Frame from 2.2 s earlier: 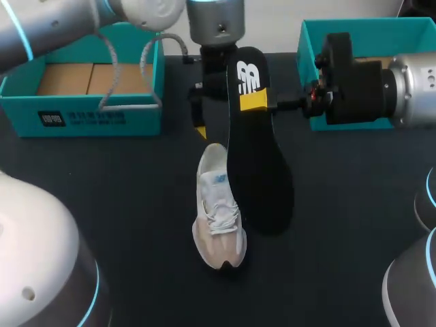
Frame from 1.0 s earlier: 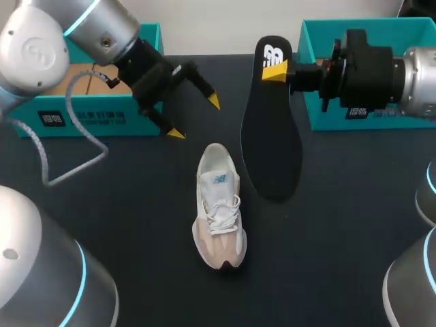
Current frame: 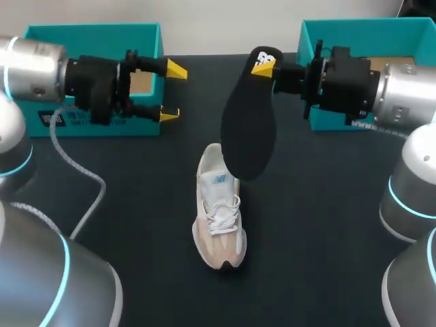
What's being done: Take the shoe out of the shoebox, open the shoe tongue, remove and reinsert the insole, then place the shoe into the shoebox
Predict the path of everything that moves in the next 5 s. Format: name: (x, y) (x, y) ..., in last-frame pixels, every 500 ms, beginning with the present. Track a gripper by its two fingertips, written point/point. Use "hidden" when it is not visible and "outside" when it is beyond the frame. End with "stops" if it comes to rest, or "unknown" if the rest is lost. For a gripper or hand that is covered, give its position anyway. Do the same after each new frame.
black and blue insole: (250, 116) (243, 117) (224, 114) (204, 116) (199, 117) (207, 113) (203, 111) (196, 107) (190, 107) (185, 110) (181, 112)
robot's left gripper: (186, 81)/(179, 115) (181, 90)/(184, 124) (193, 98)/(196, 130) (209, 101)/(210, 123) (204, 106)/(205, 121) (203, 113)/(203, 115) (199, 111)/(200, 114) (192, 106)/(192, 108) (185, 107)/(185, 109) (181, 110)/(182, 112) (183, 113)/(183, 116)
robot's right gripper: (252, 76)/(252, 77) (243, 79)/(243, 80) (221, 78)/(222, 79) (199, 81)/(199, 82) (195, 83)/(195, 84) (203, 82)/(203, 83) (204, 75)/(206, 90) (222, 64)/(229, 97) (233, 77)/(238, 107) (258, 87)/(261, 118) (259, 86)/(262, 118)

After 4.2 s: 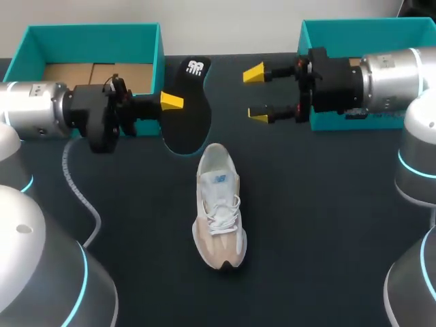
black and blue insole: (187, 108) (183, 111) (180, 113) (176, 116) (180, 109) (182, 104) (184, 108) (186, 122) (189, 128) stops
robot's left gripper: (183, 108)/(183, 110) (181, 109)/(181, 111) (179, 117)/(179, 119) (174, 116)/(174, 119) (177, 110)/(177, 112) (177, 107)/(177, 109) (178, 103)/(177, 103) (182, 111)/(181, 110) (185, 114)/(184, 112) stops
robot's right gripper: (244, 84)/(248, 115) (259, 86)/(263, 118) (259, 86)/(262, 118) (259, 86)/(262, 118) (259, 86)/(263, 118) (259, 86)/(263, 118) (259, 86)/(263, 118) (259, 86)/(263, 118) (259, 86)/(263, 118) (258, 87)/(263, 118) (226, 82)/(249, 111)

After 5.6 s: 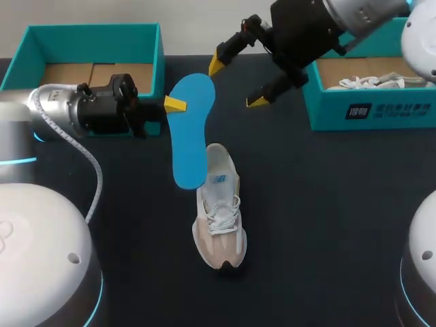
robot's right gripper: (210, 79)/(244, 105) (198, 91)/(240, 110) (176, 83)/(225, 93) (165, 92)/(214, 90) (161, 94)/(209, 88) (162, 95)/(210, 90) (167, 92)/(217, 93) (195, 96)/(242, 106) (209, 95)/(250, 110) (215, 100)/(248, 119) (224, 107)/(247, 131)

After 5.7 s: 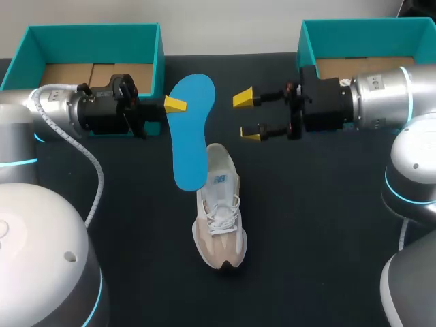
black and blue insole: (190, 127) (188, 116) (185, 105) (183, 93) (180, 88) (178, 92) (177, 99) (177, 105) (183, 106) (199, 106) (208, 107)
robot's left gripper: (186, 112)/(186, 110) (186, 109)/(185, 108) (183, 96)/(182, 95) (178, 96)/(177, 96) (177, 95)/(177, 97) (174, 97)/(174, 99) (173, 102)/(173, 105) (173, 108)/(173, 110) (176, 110)/(176, 112) (198, 111)/(198, 113) (204, 112)/(204, 113)
robot's right gripper: (233, 107)/(240, 134) (233, 107)/(240, 133) (233, 106)/(240, 133) (233, 106)/(240, 133) (232, 106)/(240, 133) (232, 106)/(240, 132) (233, 106)/(240, 132) (233, 106)/(240, 132) (228, 109)/(235, 135) (204, 111)/(211, 137) (198, 122)/(201, 134)

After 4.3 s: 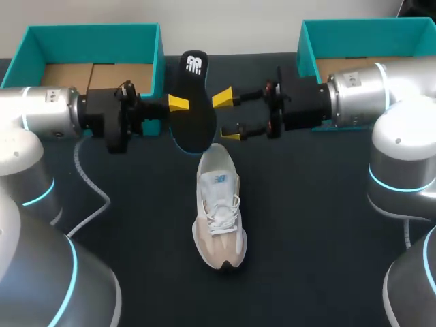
black and blue insole: (193, 106) (209, 106) (207, 109) (207, 108) (210, 100) (214, 87) (213, 82) (212, 77) (217, 95) (216, 93) (206, 105)
robot's left gripper: (188, 110)/(188, 111) (204, 110)/(204, 112) (201, 112)/(201, 113) (201, 108)/(202, 115) (185, 92)/(185, 129) (172, 110)/(165, 151) (173, 125)/(161, 161) (174, 124)/(161, 160) (176, 155)/(165, 189) (183, 157)/(176, 191) (188, 154)/(181, 187)
robot's right gripper: (212, 108)/(220, 135) (198, 118)/(203, 136) (201, 123)/(203, 132) (201, 126)/(201, 127) (207, 119)/(207, 119) (209, 109)/(210, 110) (207, 107)/(207, 107) (209, 109)/(209, 108) (216, 126)/(216, 125) (215, 124)/(215, 123) (205, 134)/(205, 133)

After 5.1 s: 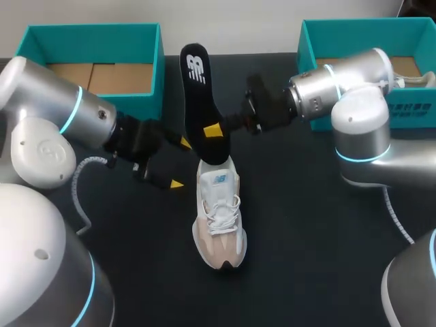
black and blue insole: (204, 108) (209, 118) (210, 118) (210, 122) (210, 134) (211, 146) (214, 155) (217, 155) (218, 156) (218, 157) (219, 160)
robot's right gripper: (205, 136)/(205, 136) (209, 145)/(209, 144) (208, 146)/(208, 145) (209, 145)/(209, 144) (209, 159)/(209, 158) (210, 174)/(210, 173) (213, 184)/(213, 183) (215, 185)/(215, 184) (214, 179)/(215, 175) (214, 166)/(214, 161) (213, 162)/(213, 162)

